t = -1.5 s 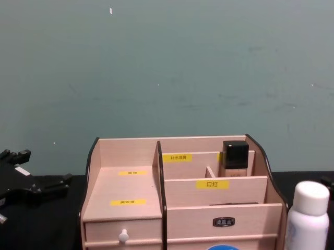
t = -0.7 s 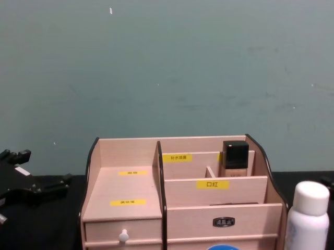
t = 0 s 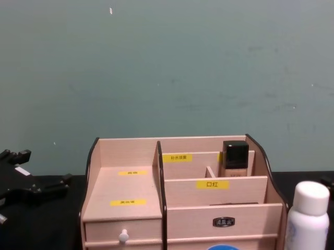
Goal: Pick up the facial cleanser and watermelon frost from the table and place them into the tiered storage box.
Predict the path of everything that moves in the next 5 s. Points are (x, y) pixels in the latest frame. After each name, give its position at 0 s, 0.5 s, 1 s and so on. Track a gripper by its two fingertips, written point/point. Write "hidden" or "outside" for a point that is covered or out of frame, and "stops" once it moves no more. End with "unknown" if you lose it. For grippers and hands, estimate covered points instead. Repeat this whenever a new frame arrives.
robot's right gripper: (326, 182)/outside (330, 171)/outside outside outside outside outside (329, 243)/outside (307, 237)/outside (294, 234)/(326, 212) (280, 233)/(313, 212) (276, 233)/(309, 211)

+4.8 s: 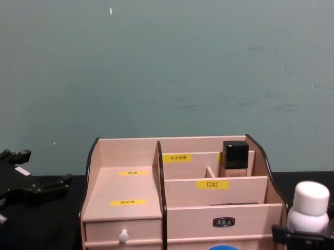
white spray bottle: (306, 237) (307, 237) (307, 236) (304, 229) (288, 195) (272, 161) (246, 134) (215, 123) (202, 124) (198, 125) (197, 130)
robot's right gripper: (276, 233)/(308, 211) (278, 232)/(307, 212) (283, 228)/(302, 215) (283, 228)/(302, 215) (281, 215)/(300, 202) (265, 162)/(284, 149) (218, 116)/(238, 108) (194, 111)/(213, 103) (182, 113)/(201, 105) (179, 113)/(198, 105) (178, 117)/(197, 110)

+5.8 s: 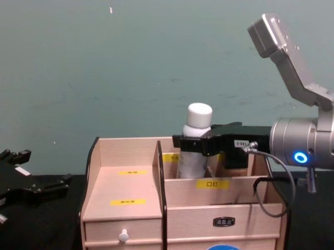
white spray bottle: (195, 153) (194, 158) (194, 164) (189, 164) stops
robot's right gripper: (177, 141)/(195, 132) (177, 151)/(195, 142) (177, 152)/(195, 143) (172, 154)/(201, 139) (185, 154)/(216, 134) (219, 220)/(250, 194) outside/(254, 241) outside/(253, 247) outside/(246, 246) outside/(245, 245) outside/(242, 246)

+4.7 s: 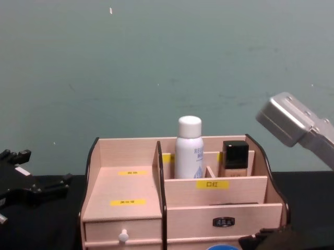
clear jar with blue lid: (223, 249) (223, 249) (222, 249) (221, 249) (214, 246) (193, 232) (154, 206) (138, 186) (135, 179) (132, 180) (129, 180)
robot's right gripper: outside/(244, 245) outside/(243, 246) outside/(240, 249) outside outside/(234, 246) (186, 228)/(209, 202) (141, 202)/(166, 178) (126, 179)/(150, 158) (126, 167)/(149, 149) (120, 172)/(143, 153) (119, 175)/(144, 155)

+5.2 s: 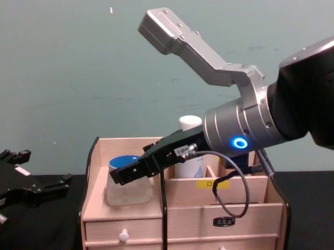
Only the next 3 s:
robot's right gripper: (117, 175)/(147, 151) (120, 149)/(154, 123) (180, 80)/(220, 57) (271, 87)/(315, 68) (293, 130)/(333, 114) stops

